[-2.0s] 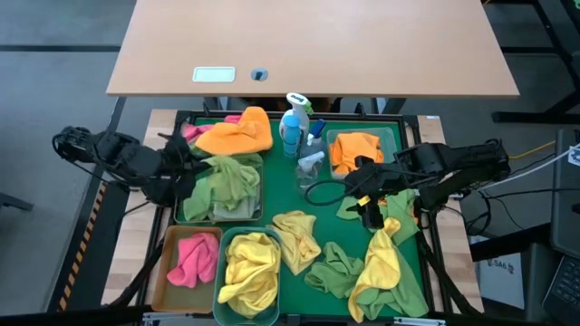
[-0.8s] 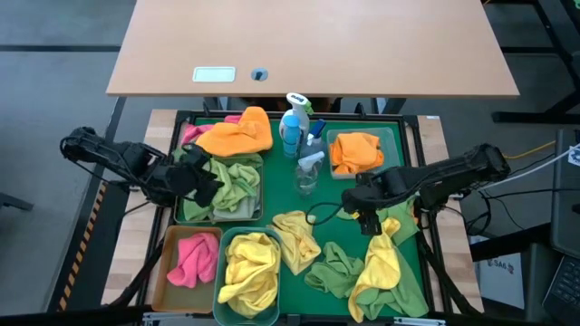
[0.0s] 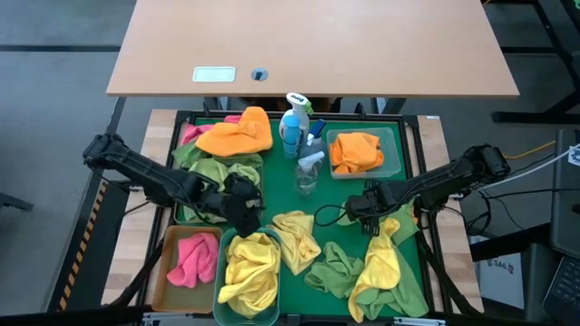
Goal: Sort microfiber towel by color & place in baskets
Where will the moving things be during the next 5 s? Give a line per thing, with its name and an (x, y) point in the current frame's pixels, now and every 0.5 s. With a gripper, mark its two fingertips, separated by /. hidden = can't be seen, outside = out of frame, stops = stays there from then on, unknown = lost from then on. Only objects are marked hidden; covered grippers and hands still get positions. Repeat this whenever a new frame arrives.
green microfiber towel: (382, 215) (381, 216) (363, 214) (329, 217) (322, 229) (320, 232) (314, 225) (304, 210) (258, 180) (227, 182) (229, 184)
robot's left gripper: (261, 199)/(265, 209) (277, 210)/(281, 221) (295, 216)/(296, 228) (308, 207)/(308, 221) (311, 201)/(311, 214) (311, 203)/(311, 213) (311, 207)/(311, 208) (295, 194)/(295, 195) (241, 156)/(241, 157) (219, 168)/(219, 169) (226, 187)/(226, 188)
robot's right gripper: (364, 216)/(365, 204) (363, 212)/(364, 211) (352, 214)/(352, 213) (333, 211)/(333, 211) (315, 211)/(315, 211) (311, 211)/(310, 210) (310, 212)/(310, 210) (328, 209)/(325, 194) (354, 206)/(351, 193) (346, 220)/(342, 207) (347, 245)/(343, 233)

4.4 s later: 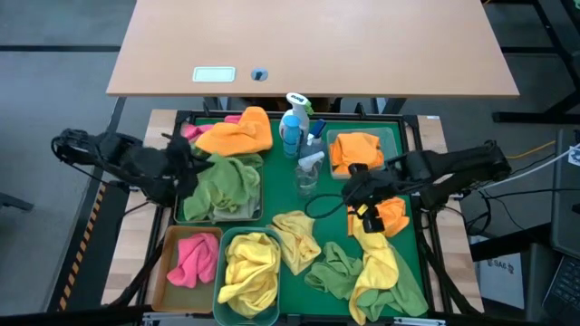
orange microfiber towel: (238, 135) (238, 135) (238, 135) (238, 135) (238, 135) (238, 135) (238, 135) (239, 135) (242, 132) (251, 130) (265, 152)
robot's left gripper: (215, 164)/(216, 164) (227, 187)/(227, 187) (230, 187)/(232, 191) (236, 179)/(240, 187) (232, 146)/(237, 153) (231, 125)/(237, 131) (235, 129)/(240, 136) (230, 127)/(235, 133) (235, 129)/(236, 130) (246, 110)/(246, 110) (257, 130)/(257, 130)
robot's right gripper: (348, 214)/(346, 201) (348, 244)/(344, 232) (345, 245)/(341, 234) (345, 245)/(340, 234) (344, 245)/(340, 234) (343, 246)/(339, 234) (342, 246)/(338, 235) (339, 247)/(335, 235) (339, 247)/(336, 235) (334, 248)/(330, 236) (314, 229)/(312, 214)

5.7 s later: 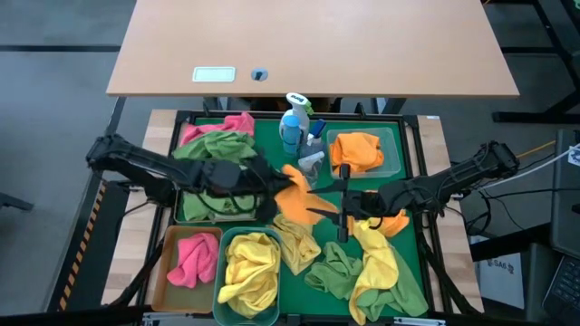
orange microfiber towel: (301, 199) (305, 203) (309, 206) (323, 197) (352, 167) (364, 156) (372, 151) (378, 147) (377, 152) stops
robot's left gripper: (299, 181)/(299, 181) (312, 200)/(312, 200) stops
robot's right gripper: (307, 208)/(308, 193) (307, 205)/(308, 191) (307, 204)/(307, 202) (326, 193)/(326, 191) (360, 162)/(360, 160) (367, 120)/(368, 119) (377, 114)/(377, 113) (371, 131)/(371, 131) (370, 150)/(371, 149) (370, 147)/(371, 145) (374, 146)/(382, 138)

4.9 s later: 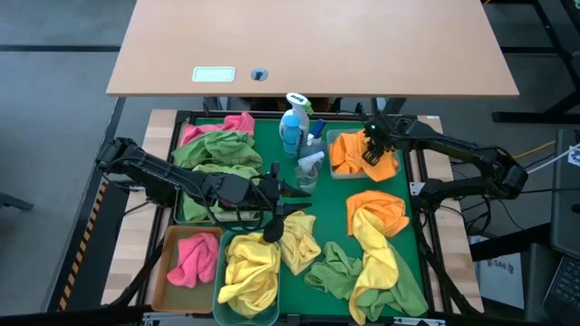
orange microfiber towel: (378, 213) (378, 213) (378, 213) (377, 212) (375, 211) (366, 202) (352, 170) (352, 155) (356, 145) stops
robot's right gripper: (372, 146)/(378, 139) (382, 139)/(390, 130) (371, 189)/(377, 181) (378, 214)/(381, 204) (373, 205)/(374, 201) (369, 201)/(369, 200) (362, 156)/(362, 156) (381, 112)/(381, 111) (381, 114)/(381, 114) (368, 133)/(368, 133) (358, 156)/(358, 156)

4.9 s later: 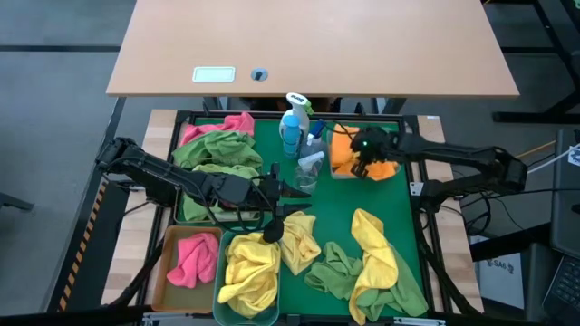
robot's right gripper: (356, 152)/(356, 152) (363, 164)/(363, 163) (363, 159)/(364, 157) (364, 161)/(369, 153) (373, 156)/(377, 148) (377, 157)/(382, 149) (372, 178)/(376, 170) (373, 217)/(376, 207) (370, 232)/(373, 223) (368, 229)/(371, 221) (360, 231)/(360, 230)

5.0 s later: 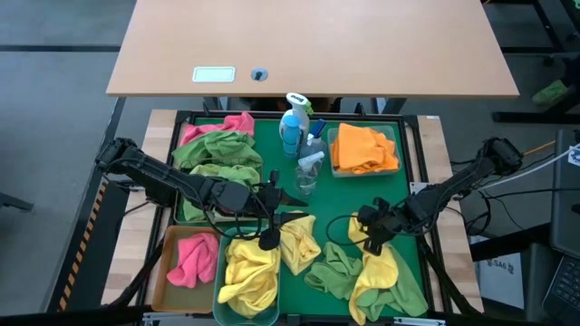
yellow microfiber towel: (373, 261) (360, 249) (347, 238) (336, 229) (331, 231) (322, 232) (320, 233) (317, 236) (304, 250) (274, 268) (256, 271)
robot's left gripper: (308, 207)/(308, 215) (308, 207)/(308, 215) (309, 202)/(309, 215) (327, 207)/(326, 225) (333, 214)/(331, 232) (333, 212)/(332, 229) (333, 220)/(332, 221) (330, 224)/(330, 224) (318, 242)/(318, 242) (284, 260)/(284, 260) (257, 259)/(257, 259)
robot's right gripper: (360, 231)/(360, 230) (349, 225)/(349, 225) (343, 216)/(343, 216) (340, 215)/(340, 215) (327, 213)/(327, 213) (310, 215)/(310, 215) (310, 215)/(310, 215) (317, 217)/(316, 205) (340, 220)/(337, 201) (346, 239)/(343, 223) (347, 244)/(344, 229)

